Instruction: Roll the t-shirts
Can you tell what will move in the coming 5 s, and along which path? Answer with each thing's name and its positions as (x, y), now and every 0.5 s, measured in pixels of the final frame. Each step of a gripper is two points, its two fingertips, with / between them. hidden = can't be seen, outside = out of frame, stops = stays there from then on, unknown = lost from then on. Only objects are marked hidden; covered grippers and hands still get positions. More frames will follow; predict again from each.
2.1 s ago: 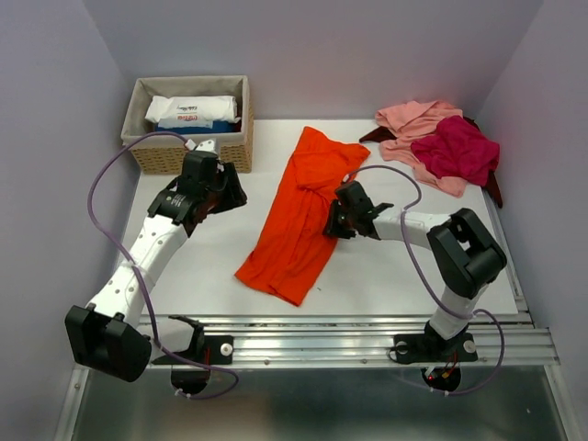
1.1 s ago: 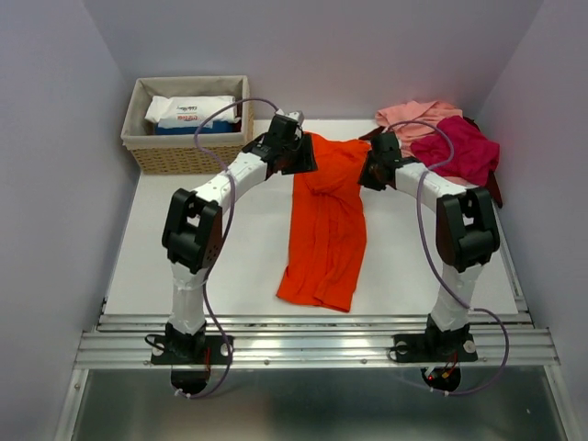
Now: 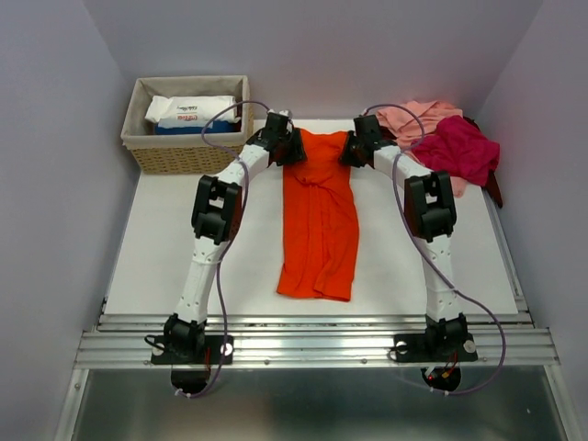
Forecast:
robot's left gripper: (293, 162)/(306, 159) (293, 161)/(306, 158) (282, 148)/(299, 146) (263, 189)/(280, 186) (262, 192)/(278, 190) (263, 200)/(279, 198) (261, 225)/(277, 223) (265, 279)/(281, 276) (278, 286)/(285, 285) (284, 290)/(284, 290) (282, 298)/(282, 298)
robot's right gripper: (340, 161)/(345, 162) (346, 161)/(354, 163) (327, 243)/(337, 244) (319, 267)/(330, 268) (325, 269)/(325, 269) (321, 279)/(324, 278) (333, 269)/(343, 270) (346, 282)/(356, 285) (342, 288)/(347, 290) (349, 292)/(349, 292) (350, 292)/(356, 295)

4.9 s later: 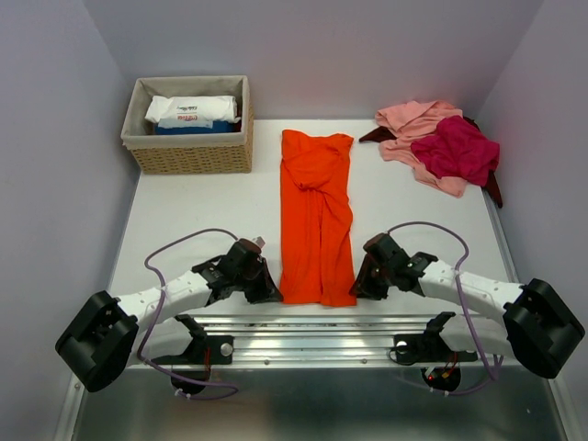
orange t-shirt: (316, 219) (316, 219) (317, 220) (316, 215) (316, 212) (315, 208) stops
robot's left gripper: (282, 297)/(282, 297) (282, 298)/(282, 298) (280, 297)/(280, 297) (286, 281)/(286, 281) (284, 275)/(284, 275) (283, 268)/(283, 268) (283, 254)/(283, 254) (275, 242)/(286, 237) (278, 252)/(278, 252) (273, 252)/(273, 252) (268, 257)/(268, 257)
robot's right gripper: (350, 292)/(356, 295) (347, 299)/(352, 301) (355, 299)/(355, 299) (352, 284)/(352, 284) (351, 276)/(351, 276) (349, 267)/(349, 267) (352, 261)/(352, 261) (345, 243)/(359, 249) (341, 262)/(341, 262) (308, 262)/(308, 262) (302, 249)/(302, 249)

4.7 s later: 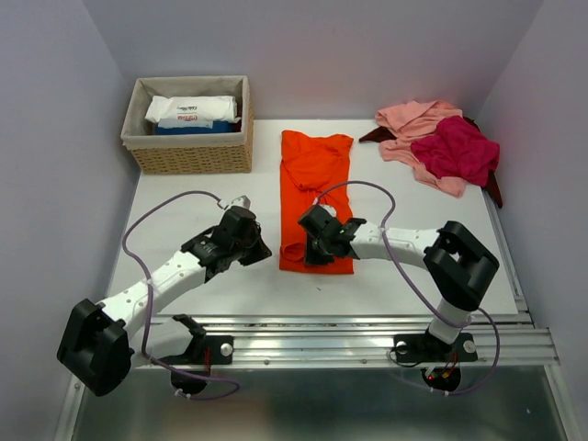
robot's left gripper: (270, 252)/(270, 252) (271, 259)/(271, 259) (286, 252)/(286, 252) (288, 248)/(288, 248) (287, 248)/(287, 248) (268, 247)/(286, 241) (272, 271)/(284, 265) (274, 274)/(284, 269) (278, 270)/(284, 266) (282, 267)/(282, 267) (280, 262)/(280, 262)
robot's right gripper: (305, 262)/(305, 262) (304, 245)/(304, 245) (322, 232)/(322, 232) (345, 247)/(345, 247) (347, 247)/(347, 247) (353, 265)/(365, 269) (344, 271)/(354, 276) (342, 271)/(351, 276) (343, 267)/(349, 271) (348, 270)/(348, 270) (351, 264)/(351, 264)

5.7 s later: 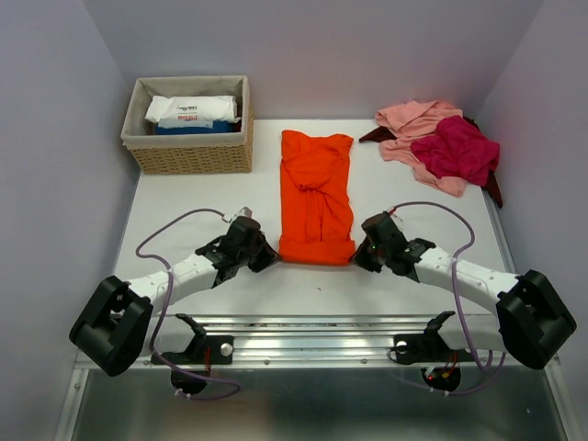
orange t-shirt: (316, 199) (316, 191) stops
robot's left gripper: (280, 257)/(280, 257) (277, 238)/(277, 238) (281, 227)/(281, 227) (277, 222)/(288, 216) (282, 210)/(289, 207) (291, 218)/(291, 218) (282, 212)/(282, 212) (273, 235)/(286, 231) (279, 238)/(289, 234) (286, 237)/(286, 237) (284, 231)/(284, 231)
robot's right gripper: (351, 259)/(351, 259) (348, 241)/(348, 241) (351, 229)/(351, 229) (349, 219)/(355, 222) (353, 210)/(357, 213) (345, 220)/(345, 220) (346, 218)/(346, 218) (350, 228)/(362, 232) (348, 236)/(355, 239) (350, 236)/(350, 236) (352, 233)/(352, 233)

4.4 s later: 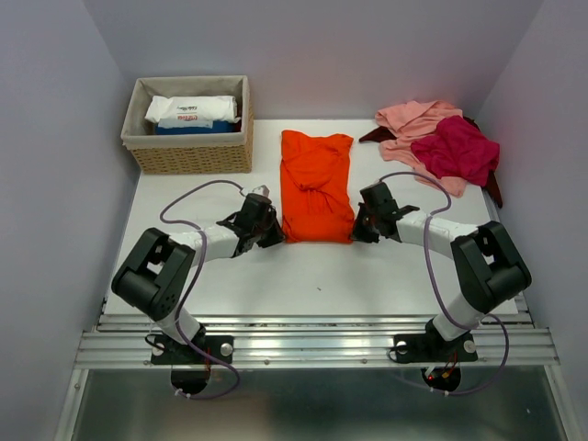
orange t-shirt: (316, 188) (316, 188) (315, 189) (314, 191) (313, 192) (313, 192) (313, 192) (313, 192) (313, 192) (313, 195) (310, 208)
robot's left gripper: (285, 237)/(286, 237) (284, 232)/(284, 232) (281, 235)/(281, 235) (280, 242)/(280, 242) (276, 232)/(279, 232) (286, 231)/(286, 231) (280, 230)/(280, 230) (266, 204)/(274, 202) (285, 222)/(289, 221) (286, 232)/(289, 232) (269, 241)/(274, 240)
robot's right gripper: (350, 236)/(350, 236) (352, 235)/(352, 235) (354, 229)/(354, 229) (355, 236)/(355, 236) (353, 224)/(359, 227) (346, 226)/(346, 226) (347, 224)/(348, 224) (350, 209)/(364, 214) (347, 222)/(348, 222) (341, 230)/(342, 230) (331, 259)/(331, 259)

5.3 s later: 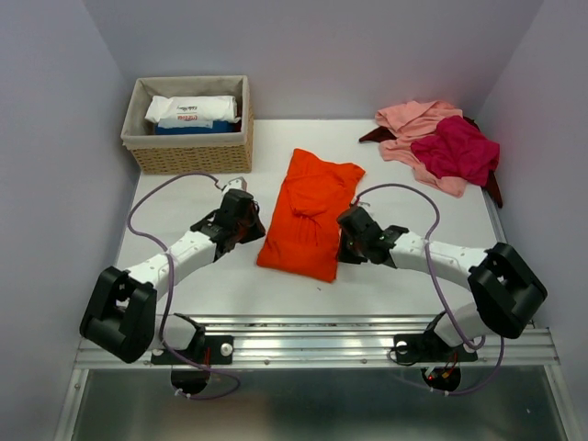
orange t-shirt: (309, 216) (309, 216) (302, 210) (301, 209) (300, 208) (300, 207) (302, 207) (301, 209) stops
robot's left gripper: (257, 231)/(264, 229) (244, 235)/(259, 227) (231, 255)/(252, 238) (217, 252)/(237, 233) (222, 253)/(240, 234) (235, 261)/(252, 244) (238, 255)/(254, 238) (244, 247)/(249, 241) (245, 241)/(245, 241) stops
robot's right gripper: (337, 256)/(339, 257) (315, 263)/(330, 256) (291, 262)/(303, 257) (276, 261)/(296, 249) (281, 266)/(292, 256) (286, 260)/(286, 260) (286, 261)/(286, 261) (284, 261)/(285, 261) (282, 265)/(304, 248) (269, 273)/(287, 251) (264, 264)/(278, 249)

